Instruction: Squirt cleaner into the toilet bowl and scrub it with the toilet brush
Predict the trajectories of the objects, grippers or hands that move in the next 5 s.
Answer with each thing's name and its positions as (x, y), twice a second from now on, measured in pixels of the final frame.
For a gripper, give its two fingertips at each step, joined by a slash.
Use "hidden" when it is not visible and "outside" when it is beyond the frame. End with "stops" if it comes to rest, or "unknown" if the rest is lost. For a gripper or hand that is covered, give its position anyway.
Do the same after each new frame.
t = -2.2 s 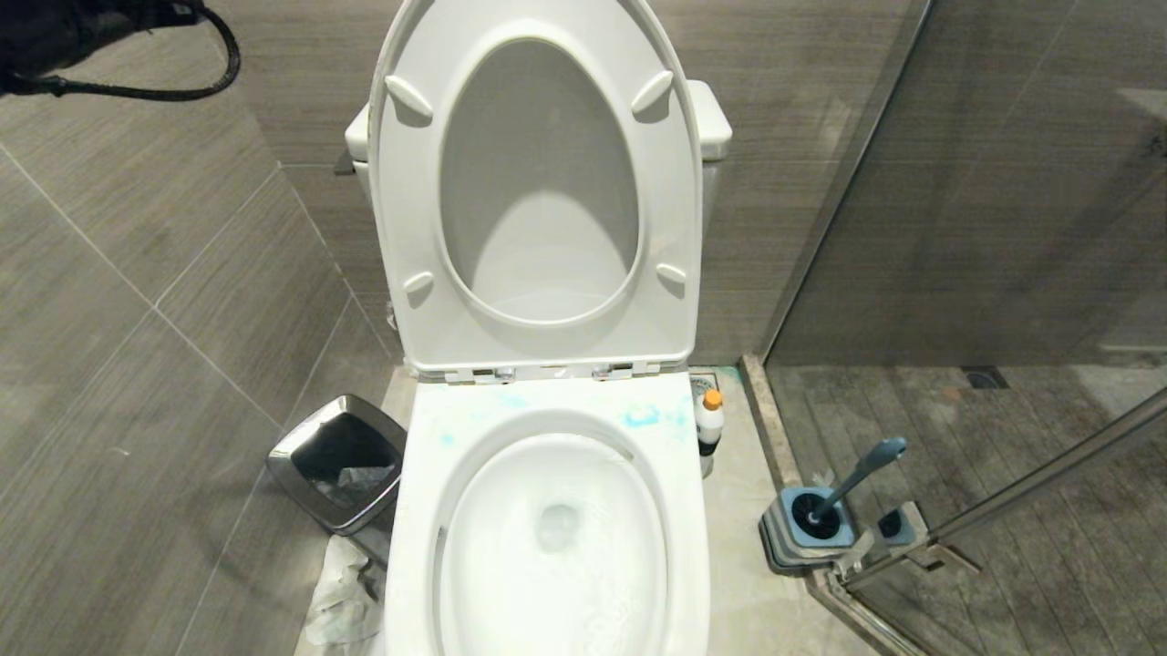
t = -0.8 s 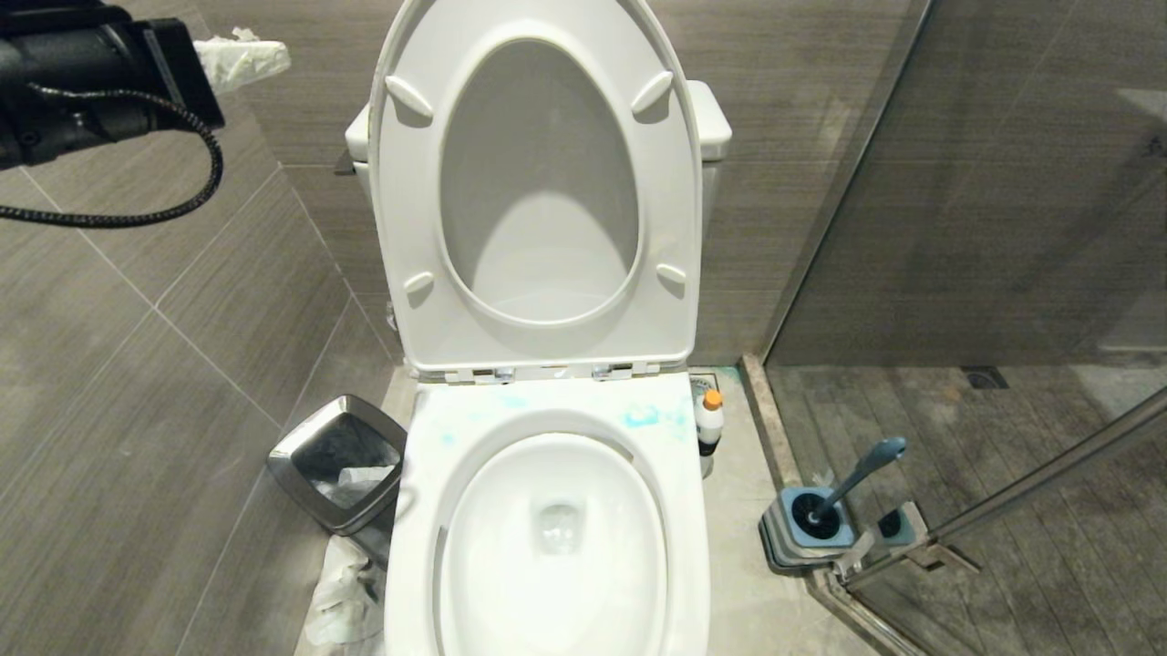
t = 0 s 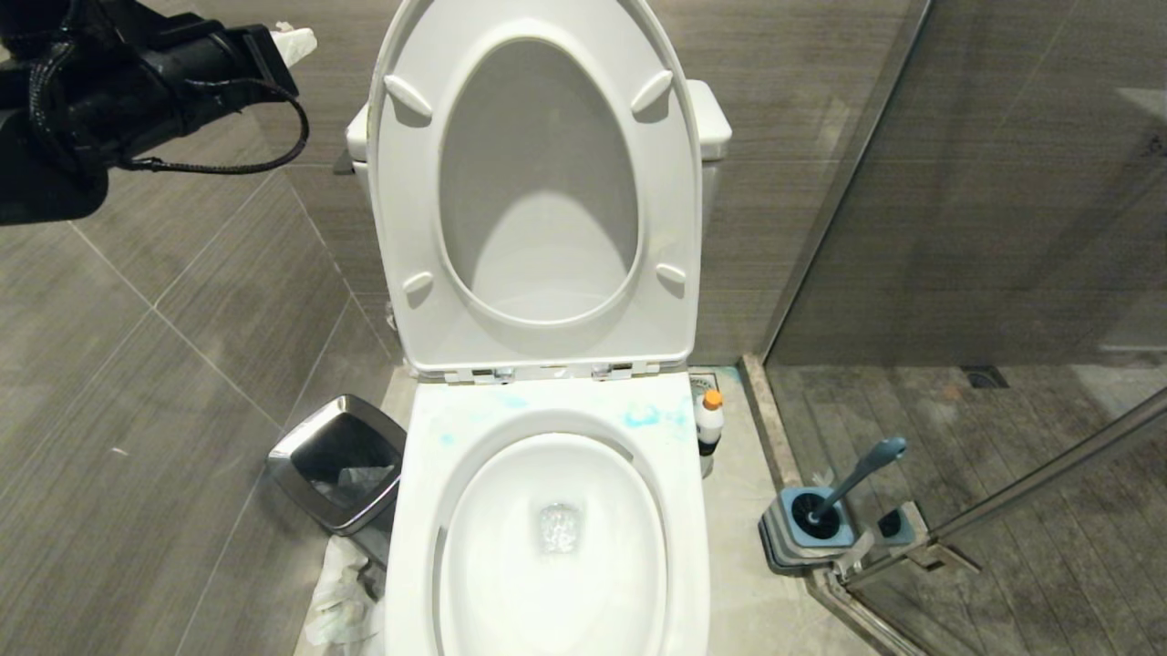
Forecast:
white toilet lid: (538, 171) (538, 171) (538, 171) (538, 171) (538, 171) (537, 172) (536, 174) (534, 178) (532, 185) (528, 208) (526, 271)
white toilet seat: (540, 179) (540, 179) (540, 179) (540, 179) (540, 179) (539, 179) (538, 181) (536, 186) (534, 194) (530, 223) (526, 294)
robot's left gripper: (326, 36)/(328, 36) (349, 51)/(350, 51) (377, 64)/(378, 64) (391, 84)/(393, 84) (403, 102)/(405, 102) (407, 114)/(409, 114) (406, 117)/(407, 117) (402, 138)/(403, 138) (382, 161)/(383, 161) (365, 212)/(366, 213) (348, 283)/(349, 283)

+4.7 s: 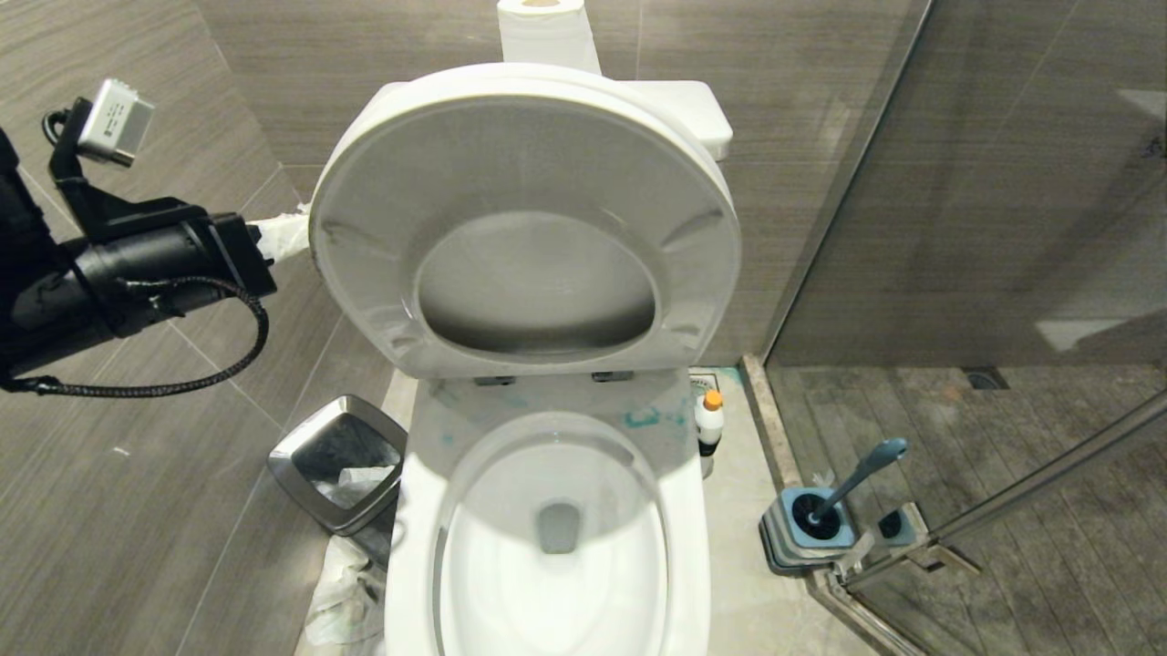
white toilet lid: (527, 215) (525, 303) (531, 443) (534, 475) (533, 482) (530, 490) (526, 502) (527, 505) (537, 495) (543, 488) (547, 484)
white toilet seat: (529, 233) (525, 328) (531, 472) (532, 501) (532, 516) (530, 529) (526, 541) (527, 545) (537, 534) (543, 525) (547, 518)
robot's left gripper: (360, 229)/(361, 229) (347, 315)/(349, 315) (347, 414)/(348, 415) (354, 439)/(355, 440) (326, 436)/(328, 437) (302, 387)/(303, 388) (272, 322)/(274, 323) (266, 323)/(268, 324) (269, 330)/(270, 331) (271, 338)/(273, 339) (274, 355)/(276, 356)

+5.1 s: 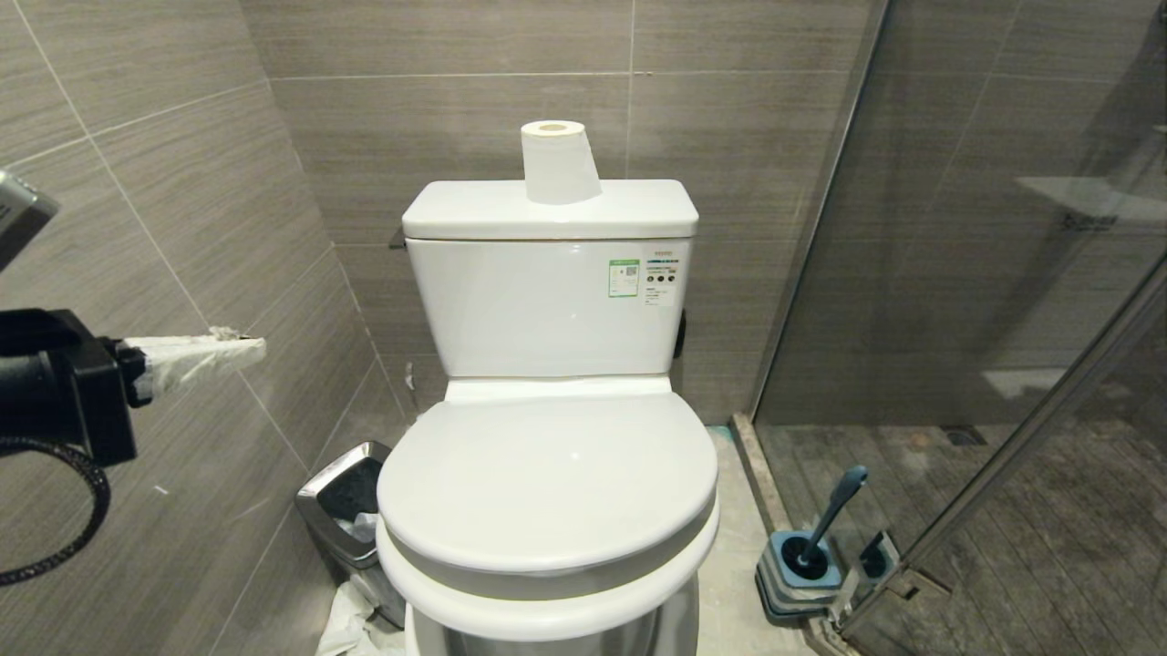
white toilet lid: (547, 483) (547, 487) (547, 491) (549, 496) (552, 526) (554, 541) stops
white toilet seat: (547, 518) (547, 523) (549, 527) (549, 531) (552, 545) (554, 552) (555, 554) (556, 555) hidden hidden hidden
robot's left gripper: (272, 351)/(273, 352) (242, 353)/(243, 355) (373, 416)/(374, 419) (407, 494)/(408, 496) (424, 537)/(426, 539) (449, 568)/(450, 570) (461, 568)/(462, 569) (470, 556)/(472, 558) (475, 554)/(476, 555) (480, 517)/(481, 518) (464, 432)/(465, 433)

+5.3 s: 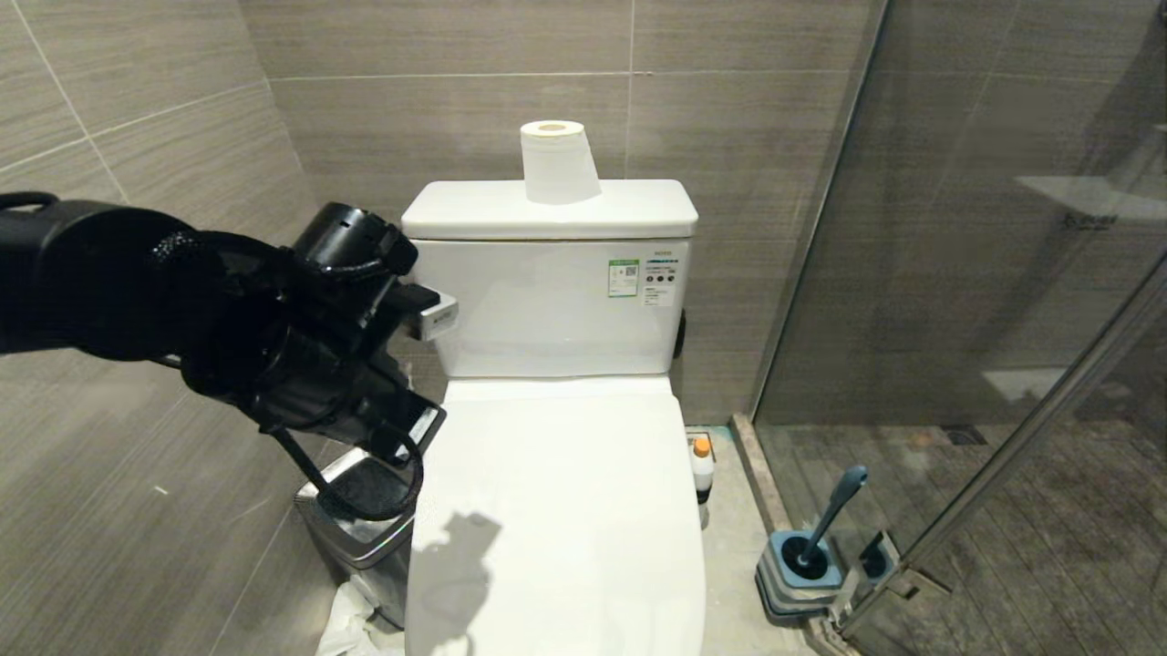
robot's left gripper: (437, 437)/(439, 438) (376, 346)/(378, 347) (192, 223)/(195, 225) outside outside outside outside outside outside outside outside

